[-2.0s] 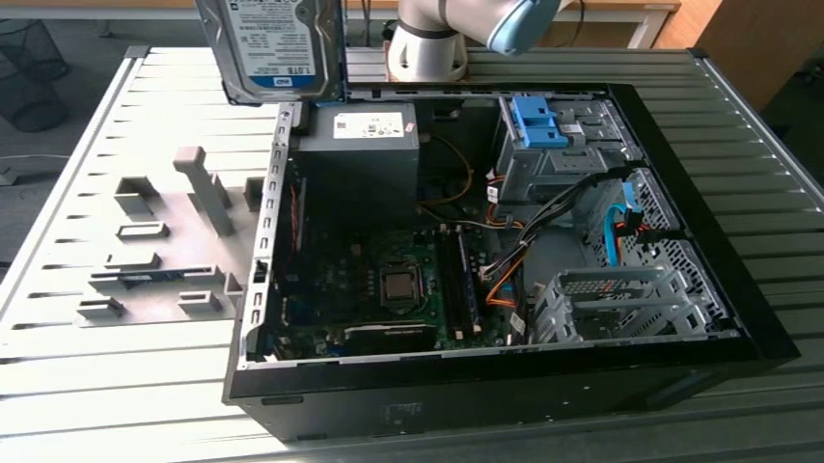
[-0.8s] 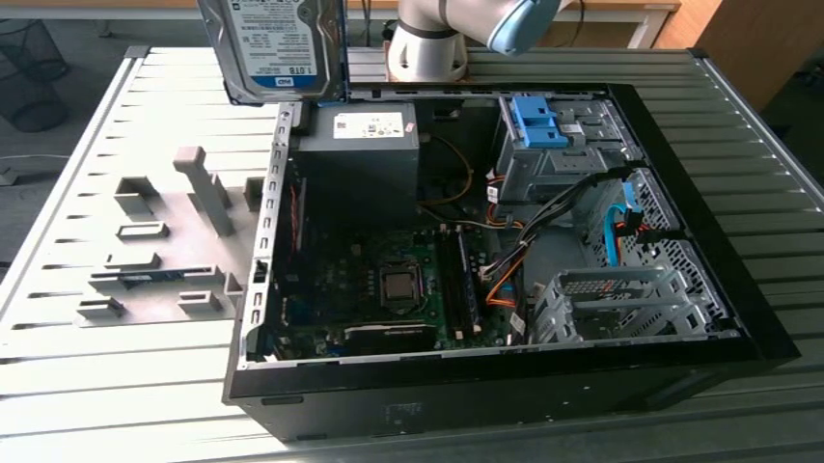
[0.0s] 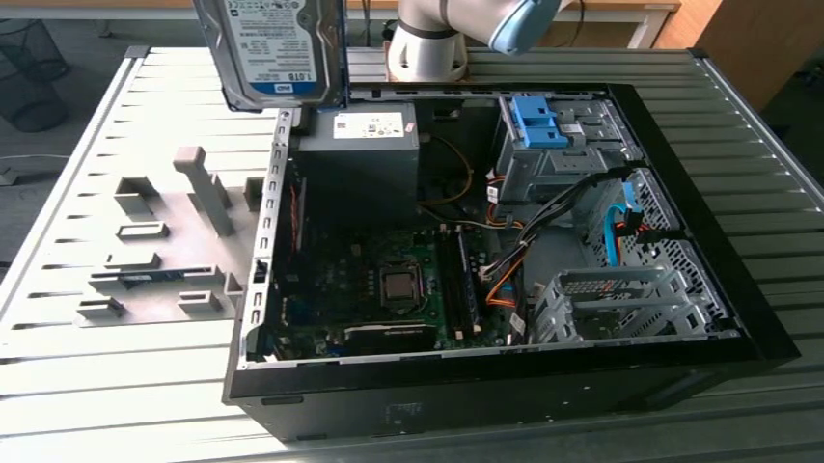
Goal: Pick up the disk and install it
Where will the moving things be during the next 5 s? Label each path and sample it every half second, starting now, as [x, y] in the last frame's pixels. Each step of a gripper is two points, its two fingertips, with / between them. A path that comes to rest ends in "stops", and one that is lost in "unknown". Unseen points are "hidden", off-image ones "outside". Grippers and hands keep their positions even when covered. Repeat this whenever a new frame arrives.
hard disk in blue caddy: [272, 23] [272, 31] [289, 32] [318, 32] [346, 32] [362, 32] [375, 32] [388, 32] [402, 32] stops
gripper: outside outside outside outside outside/[301, 0] outside/[333, 1] outside/[352, 1] outside/[355, 2] stops

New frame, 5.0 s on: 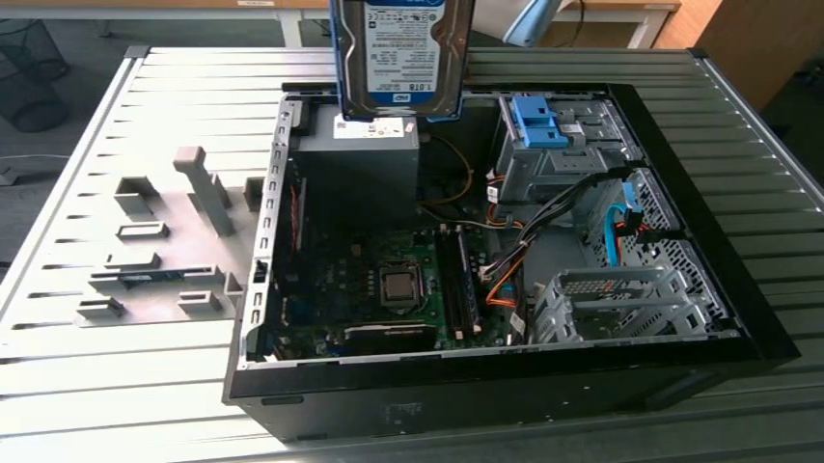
hard disk in blue caddy: [403, 32] [405, 41] [407, 54] [409, 67] [412, 73] [418, 75] [426, 82] [434, 90] [441, 103] [452, 112] [475, 117]
gripper: outside/[359, 2] outside/[359, 12] [360, 8]/[360, 26] [361, 20]/[361, 40] [361, 24]/[361, 44] [368, 27]/[369, 47] [381, 33]/[383, 54] [383, 45]/[385, 67] [386, 63]/[388, 86] [403, 71]/[406, 95] [427, 75]/[431, 99]

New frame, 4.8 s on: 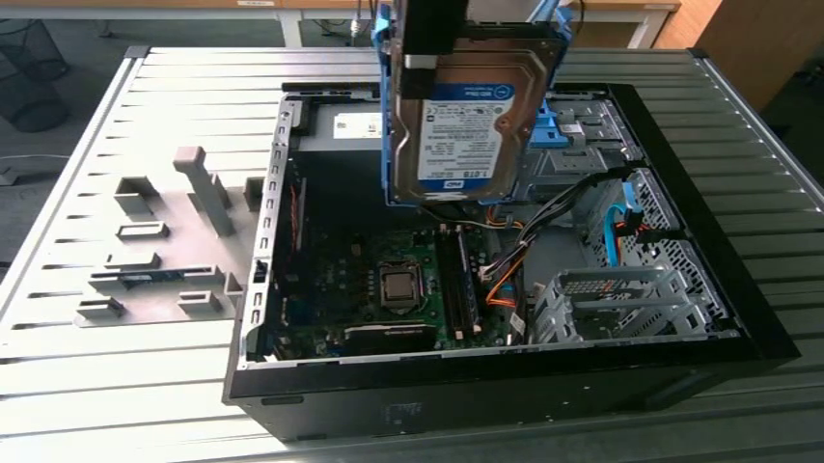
hard disk in blue caddy: [469, 114] [484, 120] [487, 123] [488, 127] [491, 139] [491, 139] [491, 139] [491, 139] [492, 145] [493, 150] [508, 151]
gripper: [418, 73]/[422, 97] [432, 79]/[436, 103] [433, 80]/[437, 105] [434, 88]/[439, 114] [436, 98]/[440, 125] [436, 98]/[441, 125] [436, 98]/[441, 125] [436, 98]/[441, 125] [436, 100]/[441, 128] [439, 109]/[444, 138] [454, 111]/[459, 139]

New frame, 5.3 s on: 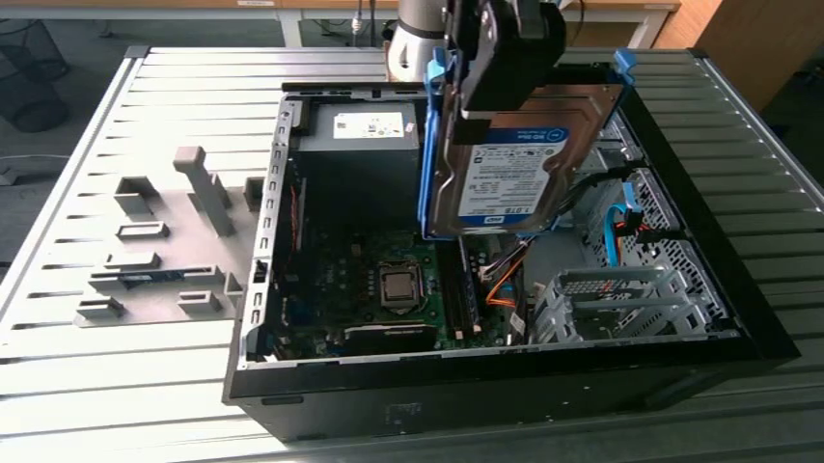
hard disk in blue caddy: [518, 152] [521, 152] [524, 154] [532, 164] [539, 175] [555, 183] [585, 186] [589, 186] [594, 187] [602, 187] [610, 187]
gripper: [463, 111]/[469, 139] [465, 111]/[471, 139] [466, 113]/[472, 142] [470, 130]/[477, 160] [477, 140]/[484, 171] [502, 144]/[511, 175] [530, 148]/[540, 180] [536, 150]/[546, 181] [536, 150]/[547, 181] stops

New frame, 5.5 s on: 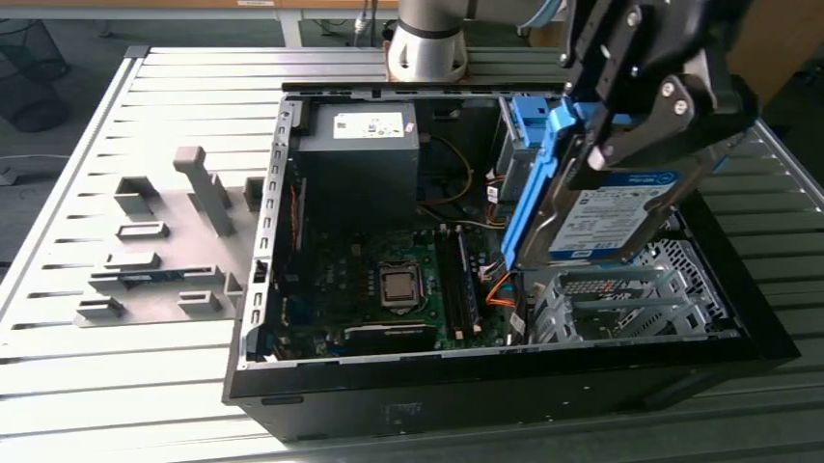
hard disk in blue caddy: [618, 188] [633, 199] [648, 206] [667, 208] [675, 210] [679, 213] [684, 216] [688, 220] [688, 223] [687, 226] [685, 231]
gripper: [570, 152]/[583, 183] [579, 165]/[593, 196] [602, 170]/[616, 202] [621, 173]/[636, 204] [626, 174]/[641, 205] [634, 176]/[650, 207] [634, 182]/[650, 213] [639, 185]/[654, 216] [640, 187]/[656, 218] [638, 190]/[653, 221] [636, 194]/[651, 224]

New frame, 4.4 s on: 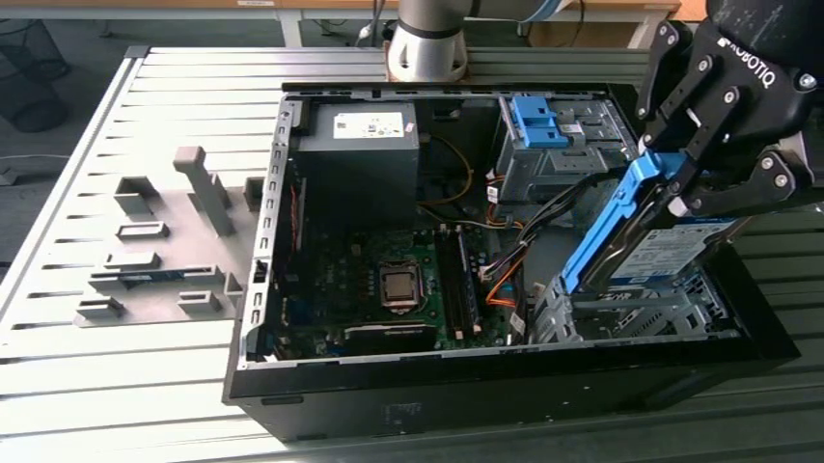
hard disk in blue caddy: [688, 225] [685, 230] [683, 234] [682, 235] [671, 244] [622, 288] [603, 306] stops
gripper: [638, 190]/[654, 220] [636, 193]/[651, 223] [634, 197]/[648, 227] [633, 198]/[648, 228] [633, 198]/[648, 228] [631, 195]/[649, 232] [624, 199]/[646, 243] [622, 214]/[635, 244] [621, 231]/[625, 241] [620, 240]/[620, 240] [619, 240]/[620, 240]

